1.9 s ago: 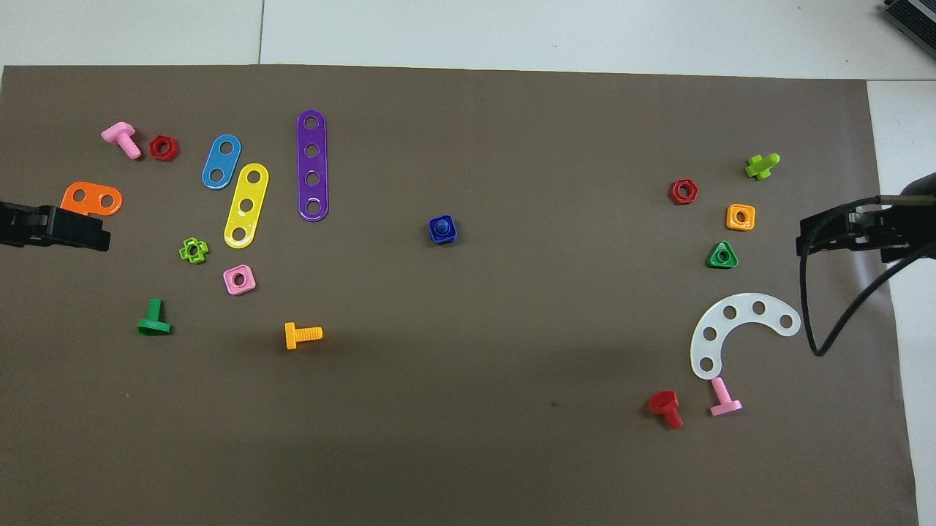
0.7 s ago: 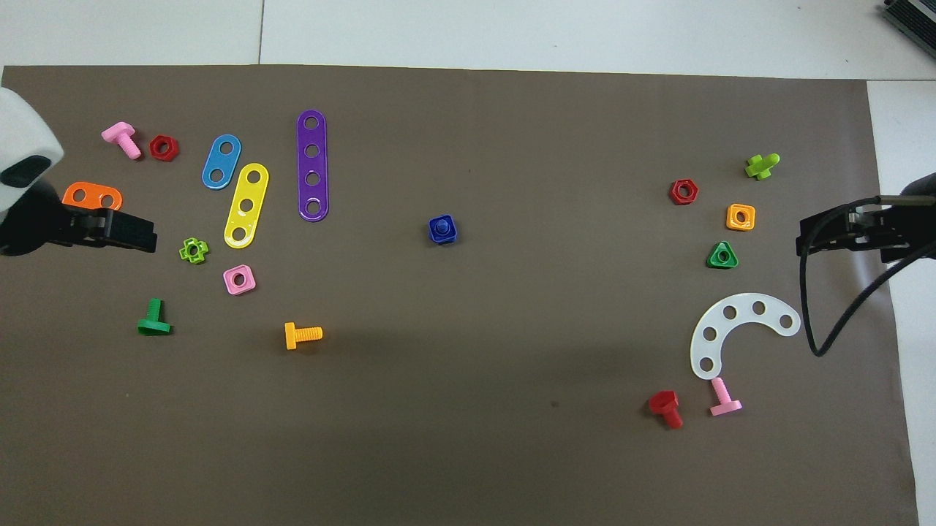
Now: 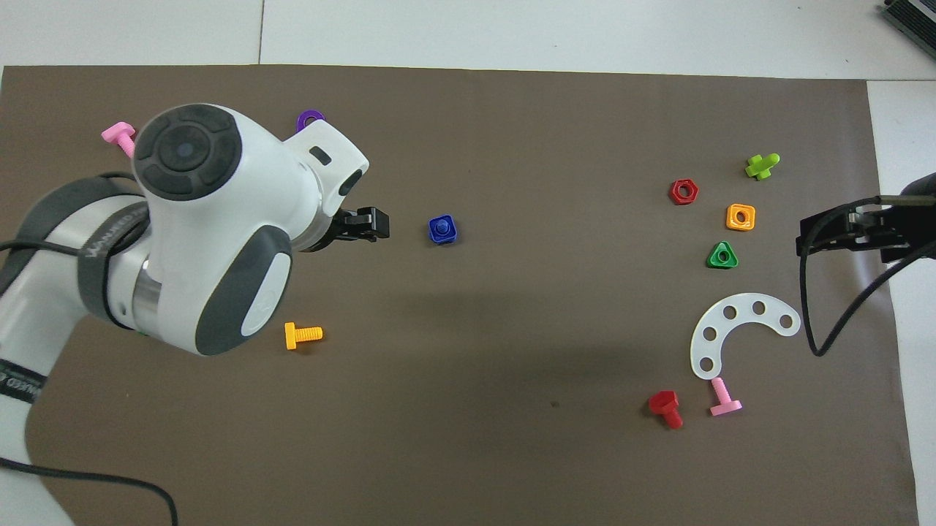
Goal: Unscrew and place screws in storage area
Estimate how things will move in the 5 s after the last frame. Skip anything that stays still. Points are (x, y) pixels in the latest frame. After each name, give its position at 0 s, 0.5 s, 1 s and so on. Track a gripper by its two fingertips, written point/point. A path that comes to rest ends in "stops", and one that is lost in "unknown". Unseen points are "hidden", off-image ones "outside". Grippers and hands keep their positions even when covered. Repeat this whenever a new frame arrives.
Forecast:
robot's left gripper: (383, 230)/(321, 233) (445, 220)/(390, 227) (455, 202)/(403, 208) (457, 208)/(407, 213) (464, 216)/(418, 219) (459, 217)/(418, 219) (457, 219)/(419, 221) (457, 224)/(421, 227) stops

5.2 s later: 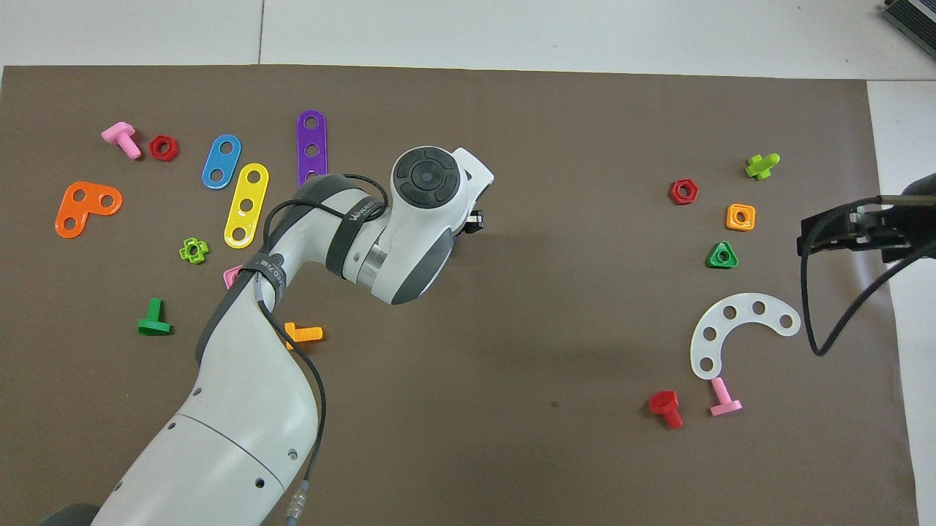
blue square nut: hidden hidden hidden hidden (307, 216) (283, 241) (286, 257) stops
robot's left gripper: (451, 227)/(427, 228) (451, 226)/(426, 227) (449, 220)/(423, 222) (410, 201)/(383, 203) (314, 218)/(287, 217) (295, 254)/(267, 250) (284, 243)/(230, 237) (174, 246)/(110, 244) (89, 255)/(11, 256) (67, 253)/outside (93, 255)/(9, 259)
robot's right gripper: (884, 253)/(804, 246) (885, 253)/(805, 246) (886, 252)/(806, 245) (884, 238)/(804, 232) (750, 219)/(676, 210) (533, 207)/(474, 192) (465, 223)/(412, 216) (466, 222)/(422, 221) (457, 228)/(430, 228) (454, 227)/(430, 226) (446, 225)/(435, 224)

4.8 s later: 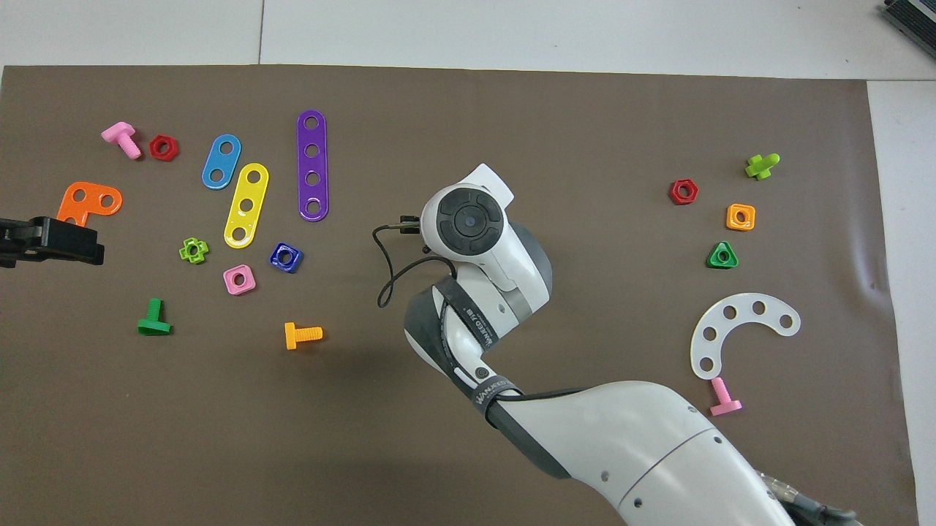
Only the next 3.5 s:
blue triangular-head screw: hidden hidden (535, 177) (641, 179) (678, 225) (682, 241) stops
robot's right gripper: (452, 225)/(429, 224) (446, 224)/(436, 224) (516, 176)/(504, 175) (683, 176)/(672, 174) (684, 228)/(674, 227) (693, 238)/(683, 237) (704, 237)/(672, 235) (792, 220)/(727, 212)

